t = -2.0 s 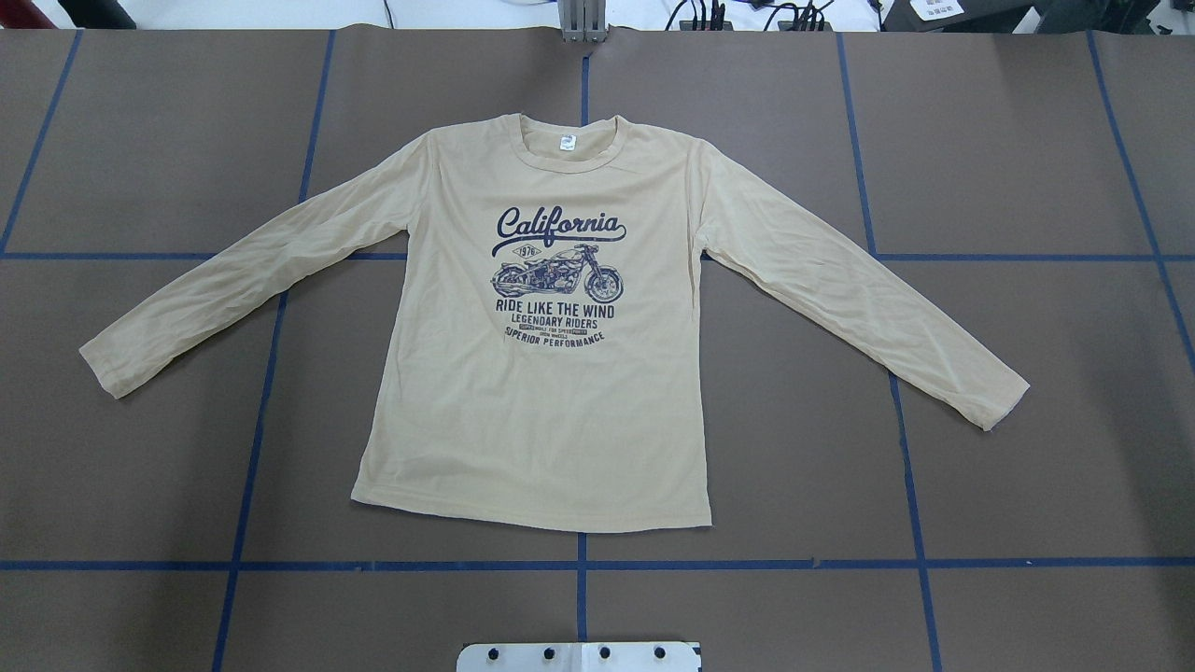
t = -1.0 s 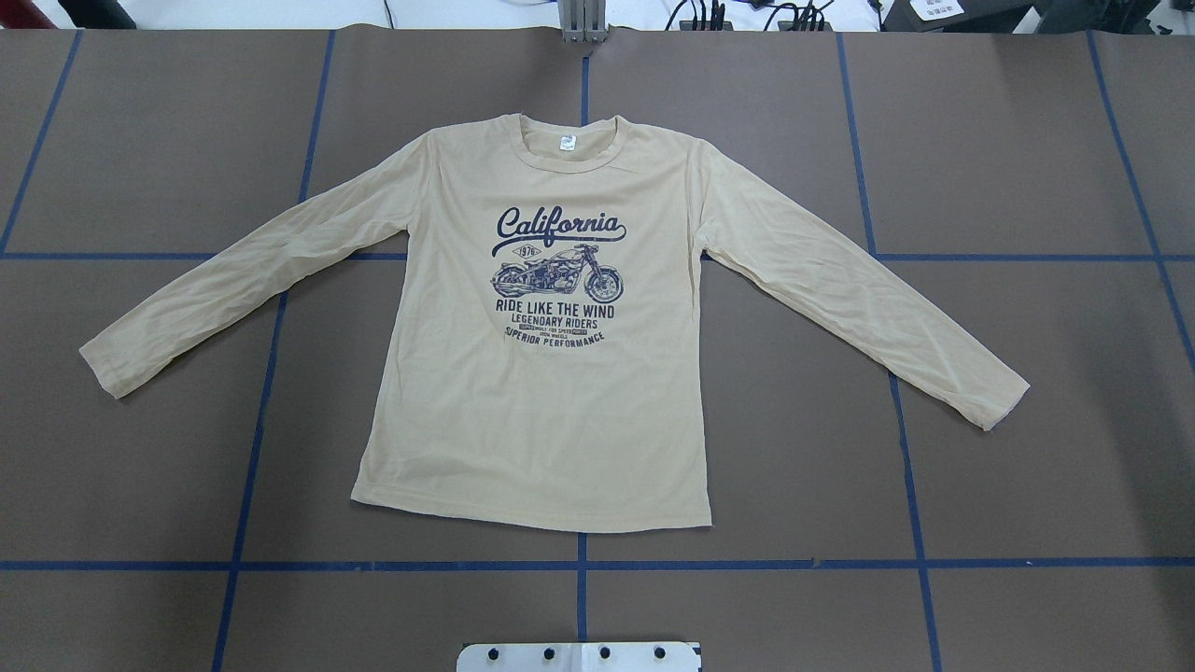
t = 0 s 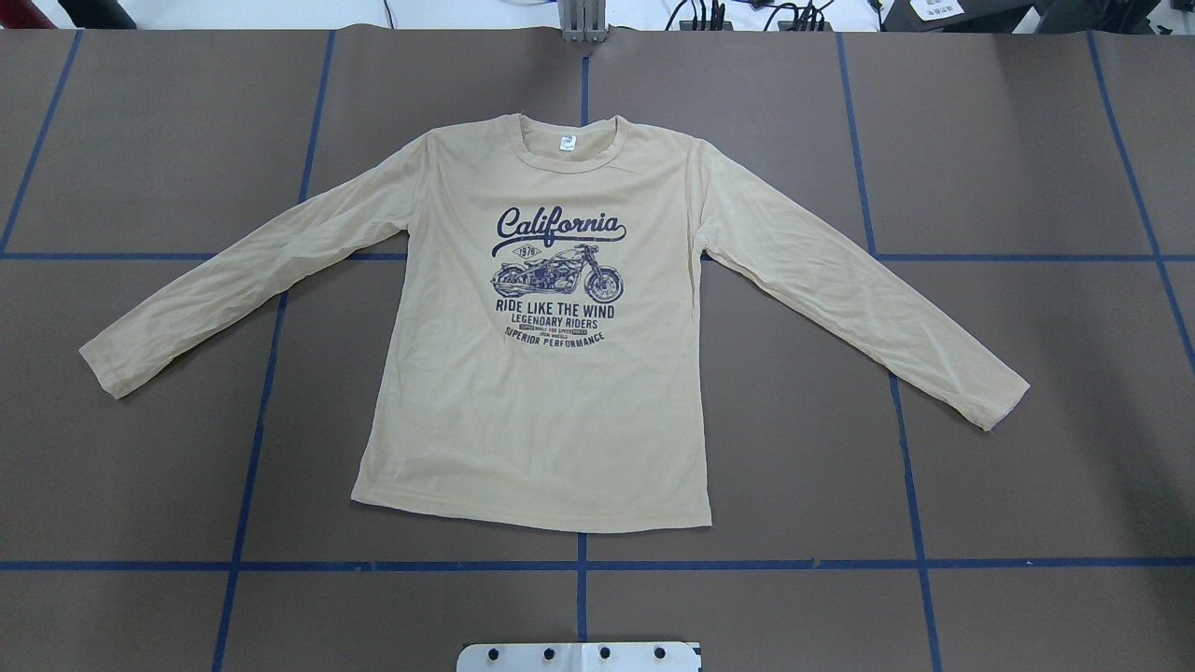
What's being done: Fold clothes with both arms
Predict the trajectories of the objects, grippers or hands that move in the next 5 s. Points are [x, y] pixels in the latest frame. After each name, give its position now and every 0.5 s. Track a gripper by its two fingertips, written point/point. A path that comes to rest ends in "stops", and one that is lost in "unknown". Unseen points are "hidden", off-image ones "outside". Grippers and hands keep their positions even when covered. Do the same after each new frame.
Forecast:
robot's right gripper: outside outside outside [1082, 310]/[1156, 314] [997, 366]/[1063, 369] [1000, 375]/[1046, 377] [1005, 377]/[1041, 378] [1002, 377]/[1035, 378] [1006, 380]/[1032, 381] [1018, 381]/[1019, 381] [1002, 360]/[1003, 361]

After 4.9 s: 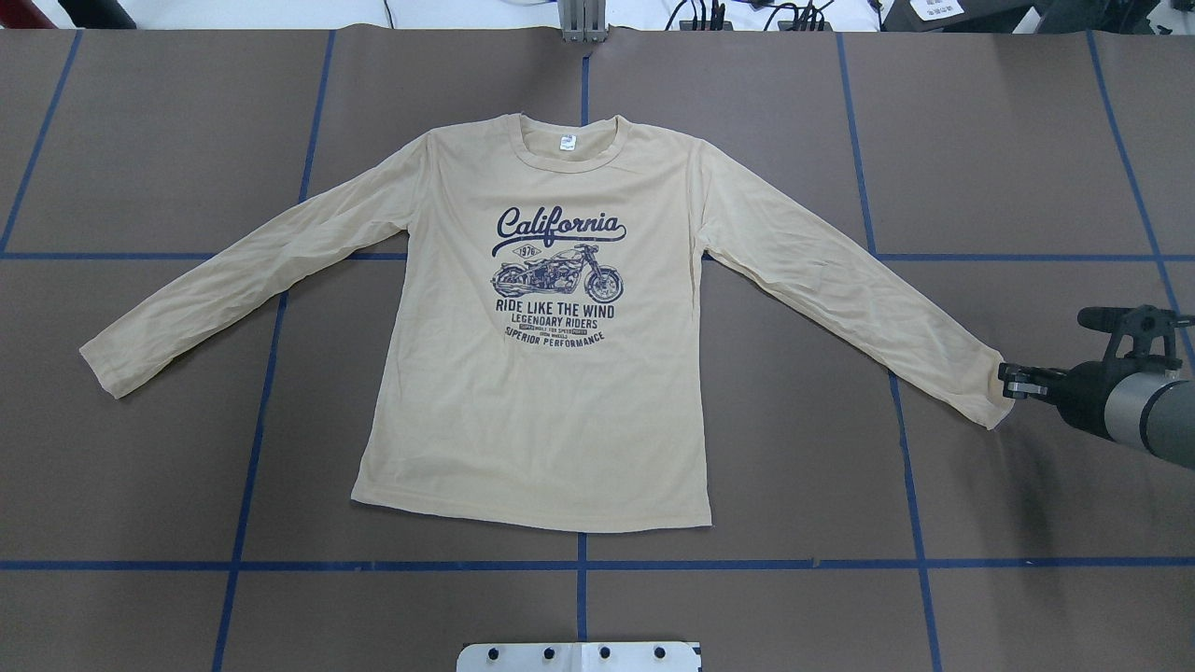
cream long-sleeved printed shirt: [555, 317] [549, 315] [538, 313] [524, 314] [513, 316] stops
robot's left gripper: outside outside outside outside outside outside outside outside outside outside/[39, 263] [44, 303]/[97, 308]
robot's right gripper: [1006, 370]/[1007, 371] [970, 296]/[972, 296] [819, 192]/[821, 192] [641, 131]/[642, 131] [488, 91]/[490, 91] [413, 107]/[414, 107] [349, 98]/[381, 109] [344, 78]/[427, 100] [526, 88]/[609, 97] [764, 134]/[849, 127] [872, 170]/[957, 158]

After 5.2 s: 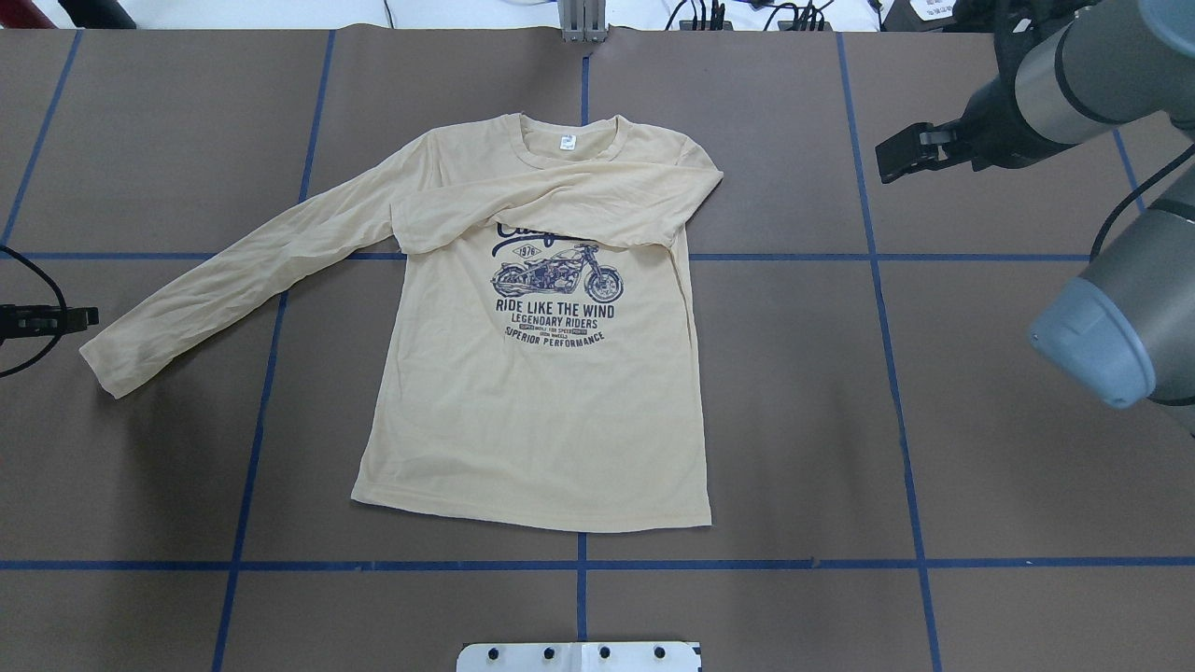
cream long-sleeved printed shirt: [506, 319] [506, 319] [506, 319] [506, 319] [506, 319] [506, 319] [508, 319] [517, 317] [531, 318] [541, 321] [541, 323]
robot's left gripper: [56, 314]/[98, 316] [63, 328]/[92, 328] [73, 334]/[102, 335] [84, 342]/[111, 343] [90, 347]/[111, 348] [99, 348]/[102, 348] [119, 344]/[120, 344] [206, 270]/[207, 270] [343, 177]/[345, 177] [491, 97]/[493, 97] [597, 107]/[599, 107]

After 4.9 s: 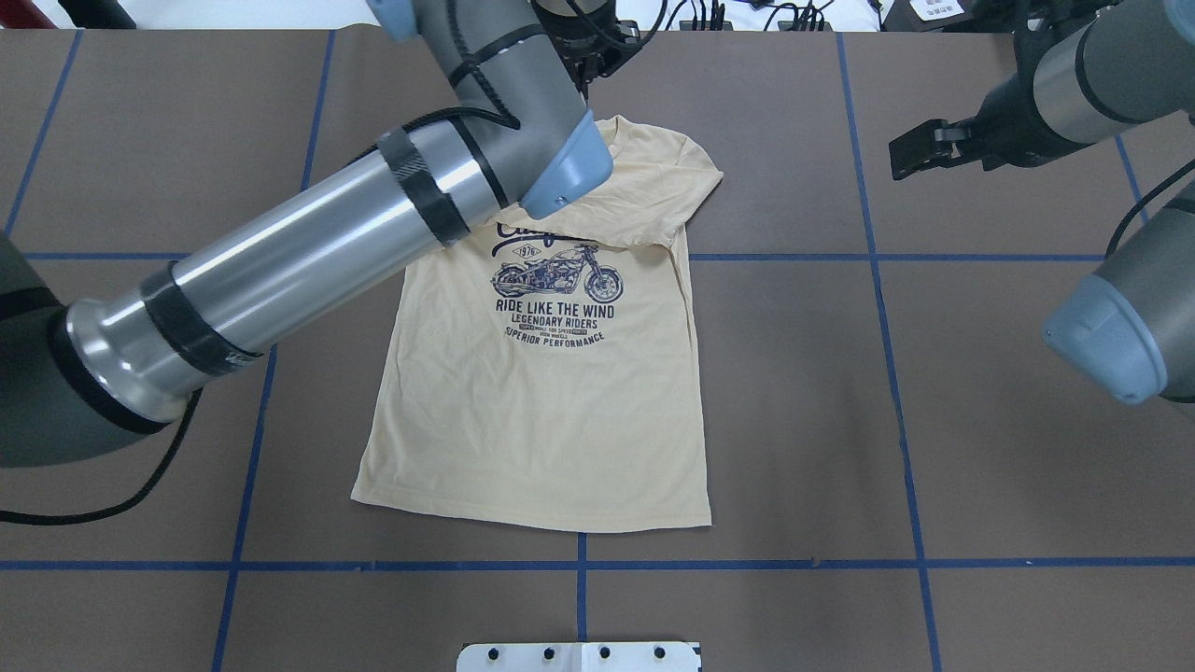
robot's left gripper: [578, 96]/[580, 95] [631, 138]/[632, 137] [654, 148]/[689, 136] [579, 172]/[654, 164] [383, 230]/[461, 243] [322, 281]/[400, 298] [315, 386]/[388, 401] [328, 436]/[395, 449] [339, 448]/[395, 458] [353, 477]/[401, 485] [361, 486]/[398, 493]
robot's right gripper: [897, 171]/[981, 162] [896, 171]/[980, 161] [893, 172]/[976, 163] [871, 168]/[955, 166] [794, 228]/[878, 234] [719, 330]/[800, 333] [721, 397]/[801, 393] stops

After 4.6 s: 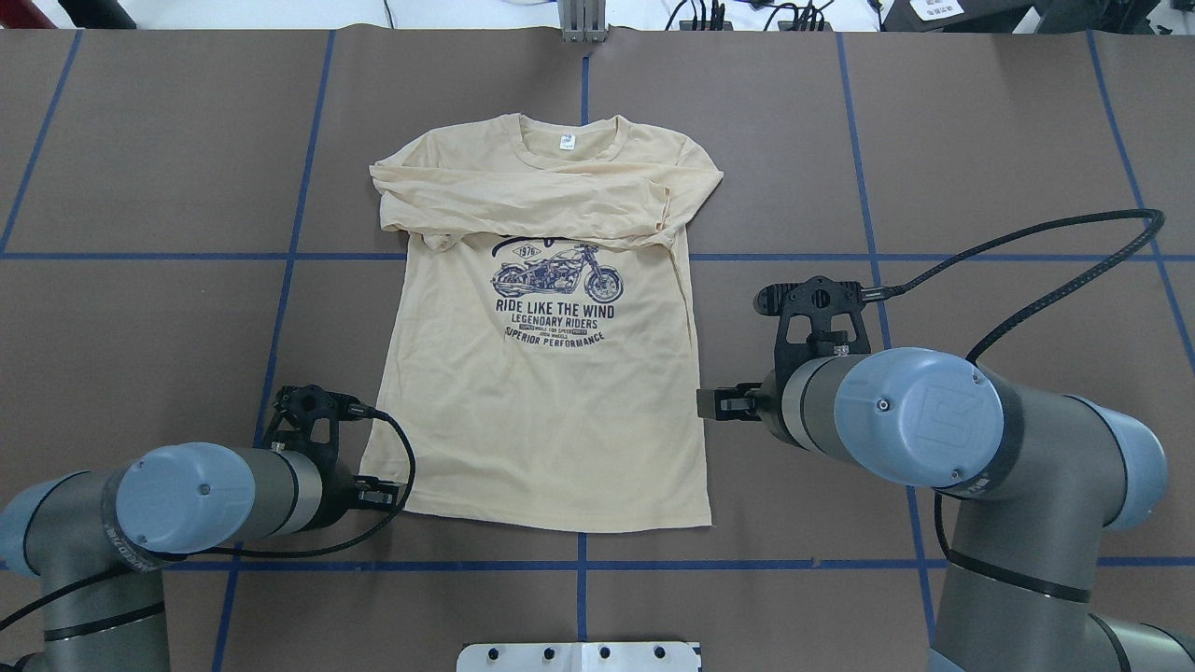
cream long-sleeved printed shirt: [541, 323] [541, 323] [541, 323] [541, 323] [541, 323] [541, 323] [541, 323] [541, 323] [541, 322] [541, 321] [555, 391]
robot's left gripper: [355, 481]/[401, 489] [365, 487]/[395, 492] [371, 492]/[373, 492] [371, 493]/[373, 493] [370, 492]/[372, 493] [369, 492]/[371, 493] [369, 492]/[371, 493] [369, 492]/[371, 493] [370, 492]/[372, 493] [374, 493]/[376, 493] [367, 518]/[369, 518]
robot's right gripper: [719, 400]/[799, 396] [717, 400]/[798, 396] [712, 415]/[792, 413] [686, 491]/[762, 498] [692, 528]/[736, 534] [701, 507]/[731, 511] [685, 503]/[714, 507] [686, 508]/[711, 511] [695, 510]/[703, 510] [698, 474]/[700, 475] [747, 438]/[749, 439]

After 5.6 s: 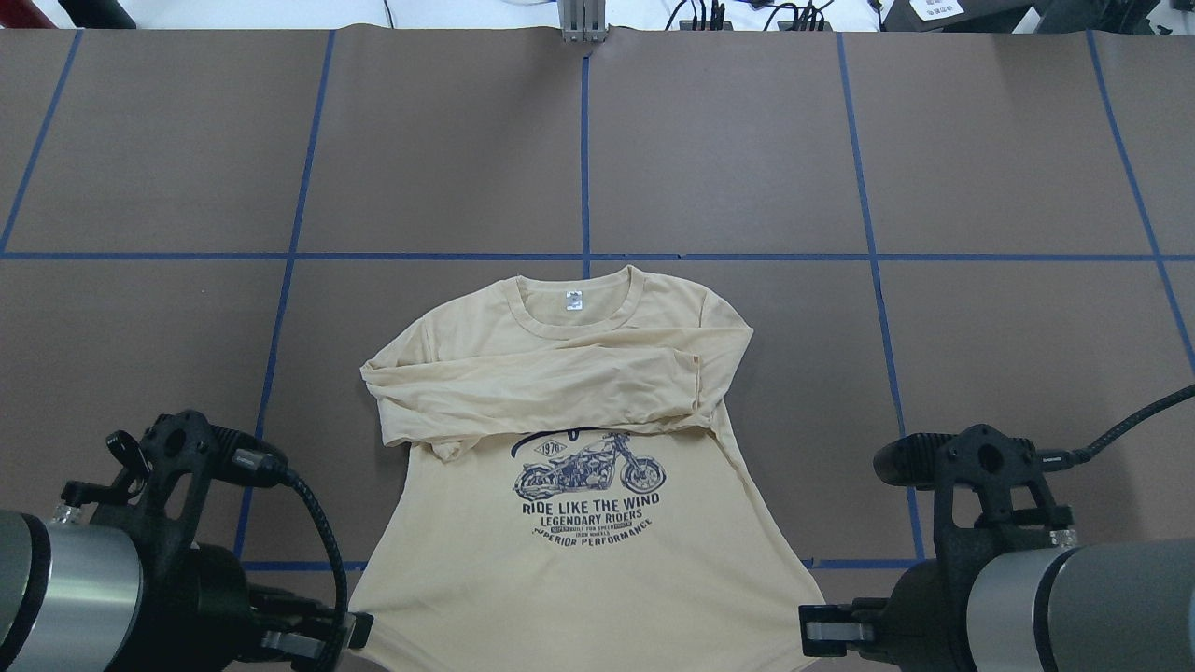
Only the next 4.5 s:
cream long-sleeved printed shirt: [575, 495] [568, 441] [569, 413] [568, 403] stops
robot's left gripper: [364, 622]/[367, 623] [397, 560]/[399, 561] [414, 425]/[416, 425] [406, 353]/[408, 353] [413, 319]/[415, 319] [411, 321]/[413, 321] [409, 318]/[411, 318] [405, 315]/[407, 315] [388, 307]/[426, 313] [338, 343]/[408, 355]
robot's right gripper: [819, 619]/[822, 619] [782, 508]/[784, 508] [720, 367]/[722, 368] [706, 313]/[708, 313] [703, 302]/[704, 302] [703, 305]/[705, 305] [709, 295]/[710, 295] [709, 289]/[714, 289] [694, 270]/[747, 275] [730, 242]/[802, 245]

